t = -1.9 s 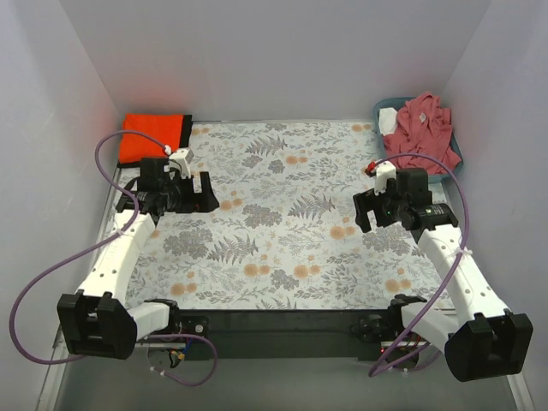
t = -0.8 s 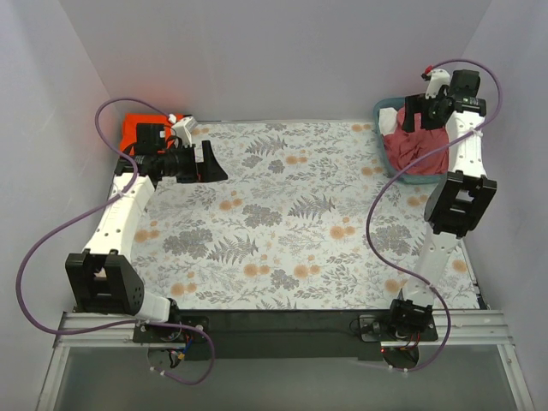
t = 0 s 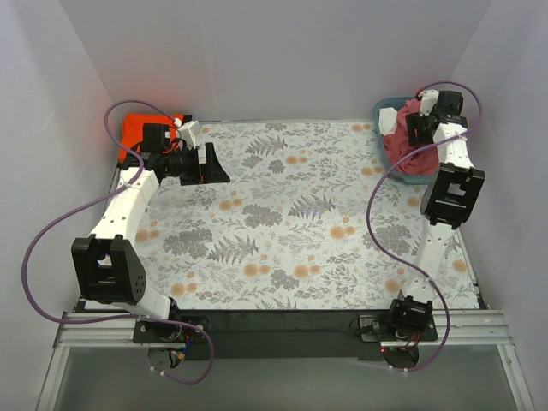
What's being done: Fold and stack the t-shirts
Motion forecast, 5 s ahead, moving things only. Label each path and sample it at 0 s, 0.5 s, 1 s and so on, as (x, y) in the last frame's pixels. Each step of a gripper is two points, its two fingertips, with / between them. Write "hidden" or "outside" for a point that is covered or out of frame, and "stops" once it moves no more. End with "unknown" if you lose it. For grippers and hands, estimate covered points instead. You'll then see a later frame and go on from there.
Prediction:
pink t-shirt: (423, 138) (421, 137) (409, 119) (379, 138) (335, 183) (291, 229) (288, 231) (286, 227) (263, 221) (254, 220) (253, 220)
robot's left gripper: (217, 187)/(232, 167) (217, 187)/(232, 167) (215, 184)/(230, 164) (208, 178)/(224, 157) (211, 188)/(228, 172) (261, 229)/(278, 233) (312, 253)/(320, 265) (311, 246)/(311, 246) (196, 155)/(196, 155) (186, 213)/(186, 213) (184, 217)/(184, 217)
robot's right gripper: (411, 141)/(432, 136) (432, 125)/(432, 125) (447, 71)/(447, 70) (390, 85)/(390, 85) (306, 193)/(318, 166) (352, 223)/(364, 216) (372, 217)/(383, 216) (374, 218)/(385, 218) (355, 214)/(364, 212) (327, 231)/(336, 224) (326, 236)/(327, 235)

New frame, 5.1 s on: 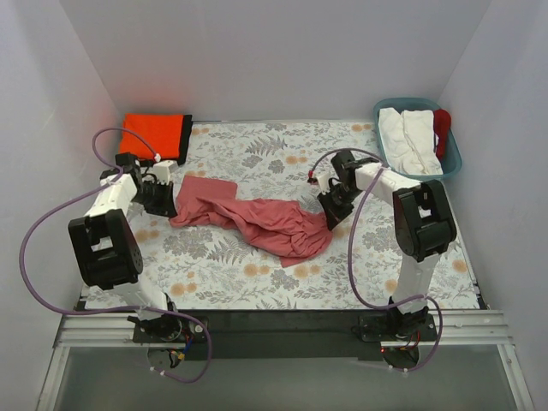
pink t-shirt: (253, 220) (261, 208) (259, 211) (256, 212) stops
robot's left gripper: (183, 216)/(183, 216) (174, 217)/(174, 217) (174, 228)/(174, 228) (178, 222)/(178, 222) (178, 222)/(178, 222) (178, 222)/(178, 222) (178, 222)/(178, 222) (165, 196)/(173, 190) (175, 178)/(183, 173) (189, 188)/(198, 183) (193, 188)/(202, 184)
robot's right gripper: (330, 227)/(330, 227) (353, 184)/(353, 184) (345, 195)/(349, 191) (340, 219)/(341, 217) (329, 229)/(331, 225) (327, 228)/(330, 222) (331, 231)/(333, 228) (336, 218)/(336, 218) (340, 213)/(340, 213) (347, 210)/(347, 210) (348, 210)/(348, 210)

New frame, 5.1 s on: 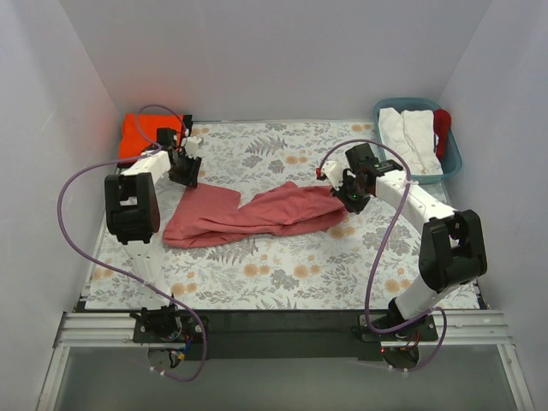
pink t-shirt: (253, 214) (256, 207) (266, 169) (240, 149) (253, 155) (256, 102) (260, 89) (264, 132) (268, 152) (277, 190) (276, 199)
robot's left gripper: (196, 187)/(202, 185) (194, 166)/(194, 166) (134, 99)/(134, 99) (77, 44)/(77, 44) (123, 24)/(123, 24) outside (163, 99)/(163, 99) (160, 96)/(160, 96) (173, 194)/(173, 194) (181, 276)/(181, 276) (170, 270)/(180, 276)
robot's right gripper: (349, 209)/(349, 209) (351, 191)/(351, 191) (387, 142)/(387, 142) (460, 85)/(460, 85) (391, 62)/(391, 62) outside (370, 96)/(370, 96) (377, 99)/(377, 99) (381, 177)/(381, 177) (381, 243)/(381, 243) (383, 255)/(385, 241)

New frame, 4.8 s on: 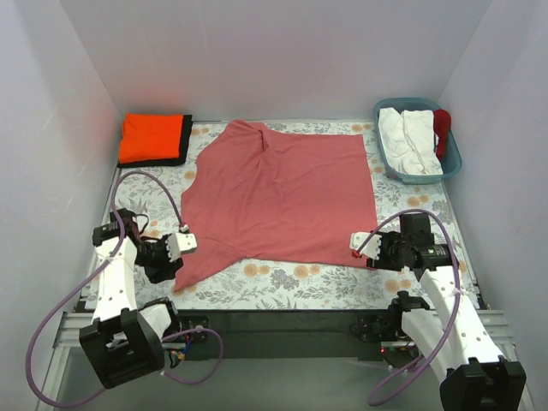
pink t-shirt: (276, 199) (276, 199) (276, 199) (276, 199) (276, 199) (276, 199) (275, 200) (275, 201) (275, 203) (275, 216) (276, 223)
robot's left gripper: (174, 277)/(181, 282) (186, 259)/(195, 263) (220, 260)/(233, 261) (219, 255)/(232, 257) (221, 252)/(232, 254) (227, 257)/(230, 257) (232, 282)/(237, 284) (208, 194)/(213, 193) (197, 210)/(200, 209) (191, 240)/(195, 239) (211, 128)/(220, 120)
robot's right gripper: (382, 258)/(384, 242) (377, 243)/(378, 238) (373, 249)/(375, 245) (373, 249)/(375, 246) (374, 250)/(375, 247) (375, 251)/(376, 249) (375, 251)/(376, 249) (370, 232)/(371, 230) (372, 231)/(373, 229) (383, 245)/(384, 244) (361, 171)/(363, 169)

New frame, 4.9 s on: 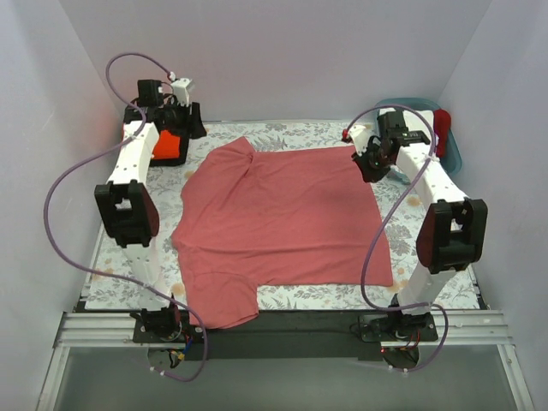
robot's left gripper: (202, 135)/(211, 129) (239, 143)/(250, 136) (242, 143)/(245, 142) (227, 138)/(227, 138) (222, 137)/(222, 137) (222, 137)/(222, 137) (222, 138)/(222, 138) (222, 138)/(222, 138) (224, 137)/(224, 137) (219, 115)/(219, 115) (213, 132)/(213, 132)
robot's right gripper: (365, 180)/(366, 179) (355, 170)/(357, 169) (354, 158)/(356, 156) (353, 167)/(356, 165) (351, 156)/(359, 152) (350, 147)/(360, 143) (349, 147)/(360, 143) (350, 146)/(358, 143) (351, 146)/(351, 146) (356, 129)/(356, 129) (362, 141)/(362, 141)

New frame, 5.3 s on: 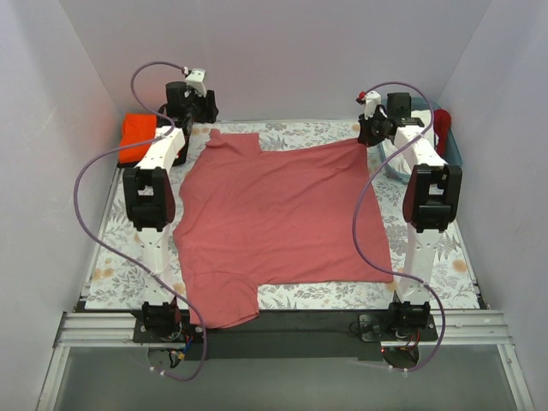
pink t-shirt: (276, 219) (276, 219) (276, 219) (275, 217) (276, 215) (277, 220) (277, 228) (277, 235) stops
robot's left gripper: (213, 112)/(221, 106) (216, 138)/(227, 129) (223, 137)/(229, 132) (225, 126)/(225, 126) (219, 111)/(219, 111) (214, 144)/(214, 144) (214, 168)/(214, 168) (212, 188)/(212, 188) (211, 201)/(212, 201) (212, 175)/(219, 172) (215, 195)/(224, 190)
robot's right gripper: (360, 139)/(360, 139) (360, 141)/(360, 141) (360, 141)/(360, 141) (360, 141)/(360, 141) (360, 139)/(360, 139) (362, 137)/(362, 137) (365, 144)/(365, 144) (366, 168)/(366, 168) (366, 183)/(368, 180) (365, 169)/(373, 160) (359, 186)/(366, 179)

